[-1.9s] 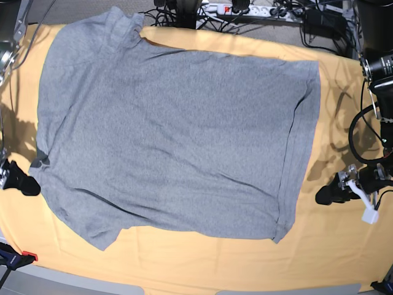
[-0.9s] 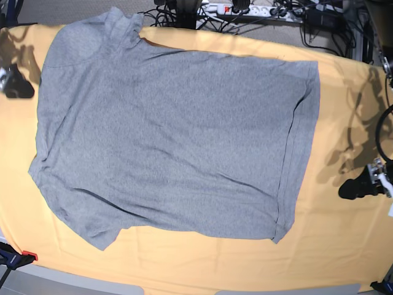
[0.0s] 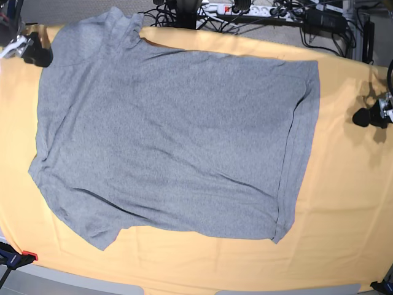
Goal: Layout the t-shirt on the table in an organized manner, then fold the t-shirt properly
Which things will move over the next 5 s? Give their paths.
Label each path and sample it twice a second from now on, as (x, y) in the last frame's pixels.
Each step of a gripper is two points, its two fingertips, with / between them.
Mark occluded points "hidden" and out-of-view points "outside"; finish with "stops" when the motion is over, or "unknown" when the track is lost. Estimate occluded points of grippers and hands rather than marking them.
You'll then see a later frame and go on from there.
robot's left gripper: (365, 123)/(355, 125) (363, 133)/(353, 132) (362, 134)/(352, 133) (360, 142)/(349, 138) (357, 142)/(345, 138) (357, 144)/(345, 139) (342, 109)/(329, 98) (337, 85)/(325, 78) (319, 82)/(308, 77) (324, 74)/(312, 68) (316, 70)/(304, 65)
robot's right gripper: (49, 61)/(40, 60) (54, 63)/(46, 62) (55, 62)/(48, 61) (55, 62)/(49, 61) (61, 62)/(54, 61) (57, 60)/(57, 60) (52, 62)/(52, 62) (52, 63)/(51, 63) (47, 65)/(46, 65) stops

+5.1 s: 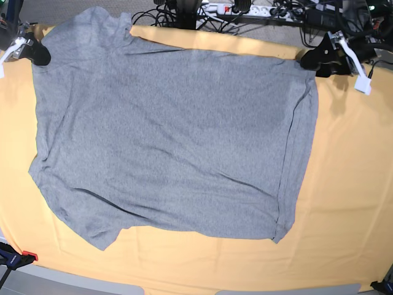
grey t-shirt: (165, 133) (164, 133) (163, 135) (165, 132) (165, 127) (167, 121) (163, 126) (160, 136) (159, 138) (163, 137) (169, 131)
robot's left gripper: (315, 71)/(303, 65) (303, 70)/(298, 69) (314, 84)/(313, 84) (310, 64)/(309, 64) (311, 56)/(310, 55) (315, 39)/(314, 38) (320, 71)/(320, 70) (323, 90)/(322, 89) (307, 77)/(307, 76) (332, 88)/(331, 87) (329, 50)/(329, 48)
robot's right gripper: (45, 65)/(45, 65) (45, 65)/(45, 65) (38, 74)/(37, 74) (39, 69)/(39, 69) (43, 45)/(42, 45) (42, 39)/(41, 40) (42, 53)/(42, 53) (24, 76)/(23, 77) (15, 79)/(14, 79) stops

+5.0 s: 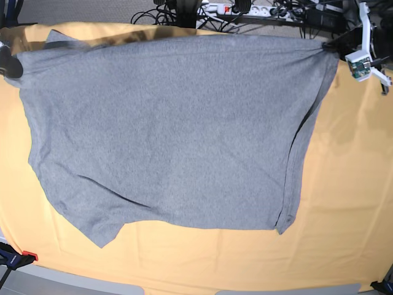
grey t-shirt: (169, 131) (173, 132) (172, 135) (162, 142) (160, 150) (159, 155) stops
robot's left gripper: (329, 50)/(329, 48) (352, 64)/(351, 62) (359, 81)/(358, 79) (328, 96)/(327, 94) (317, 127)/(316, 126) (312, 150)/(312, 149) (322, 162)/(306, 140) stops
robot's right gripper: (18, 78)/(17, 78) (21, 76)/(21, 76) (22, 76)/(22, 76) (21, 93)/(20, 93) (39, 103)/(38, 104) (31, 123)/(29, 123) (44, 109)/(28, 116) (54, 76)/(39, 80) (62, 74)/(47, 75) (68, 73)/(66, 74) (66, 93)/(65, 93)

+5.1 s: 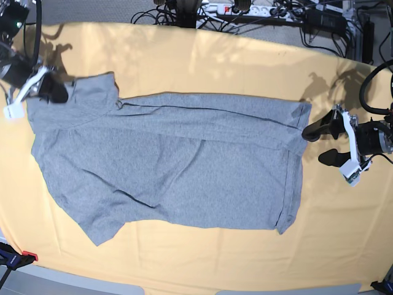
robot's right gripper: (64, 104)/(63, 105) (59, 150)/(58, 151) (74, 154)/(73, 155) (62, 159)/(60, 159) (59, 174)/(58, 174) (59, 186)/(43, 183) (65, 164)/(65, 164) (88, 130)/(88, 130) (85, 130)/(84, 130) (99, 189)/(99, 190) (62, 172)/(62, 172)

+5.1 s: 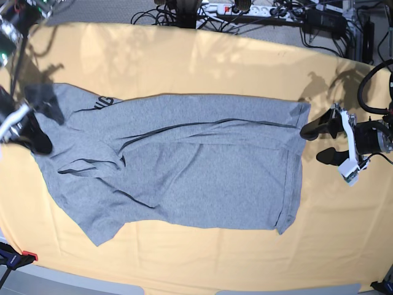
grey t-shirt: (163, 161) (163, 161) (163, 161) (163, 161) (162, 160) (161, 160) (163, 157) (167, 152) (170, 147) (175, 133) (177, 124)
robot's left gripper: (319, 158)/(304, 137) (319, 159)/(303, 137) (319, 159)/(303, 137) (317, 158)/(302, 136) (345, 150)/(327, 139) (339, 118)/(321, 118) (304, 121)/(283, 117) (300, 114)/(298, 114) (329, 119)/(328, 119) (328, 91)/(327, 90) (335, 86)/(335, 85)
robot's right gripper: (48, 153)/(47, 154) (30, 96)/(13, 97) (39, 99)/(28, 94) (37, 97)/(35, 97) (34, 97)/(33, 96) (29, 98)/(28, 98) (26, 98)/(25, 98) (27, 100)/(26, 100) (38, 89)/(37, 89) (38, 69)/(36, 70) (40, 56)/(38, 56)

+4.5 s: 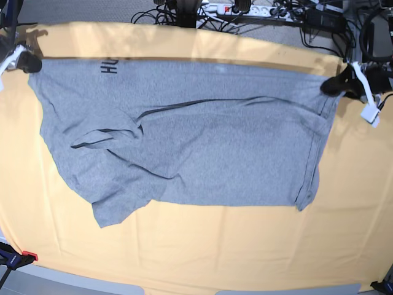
grey t-shirt: (174, 134) (177, 125) (179, 116) (180, 114) (180, 113) (181, 112) (182, 110) stops
robot's left gripper: (328, 93)/(327, 93) (336, 87)/(335, 86) (337, 73)/(336, 72) (340, 77)/(339, 76) (362, 109)/(348, 94) outside/(382, 150) (360, 163)/(350, 171) (319, 177)/(306, 184) (302, 175)/(300, 176) (315, 174)/(314, 174) (312, 175)/(312, 175)
robot's right gripper: (38, 71)/(36, 72) (40, 56)/(38, 57) (40, 57)/(39, 58) (41, 54)/(39, 54) (28, 67)/(16, 71) (17, 76)/(6, 80) (16, 79)/(5, 83) (17, 79)/(5, 83) (15, 87)/(4, 91) (10, 132)/outside (54, 174)/(42, 174)

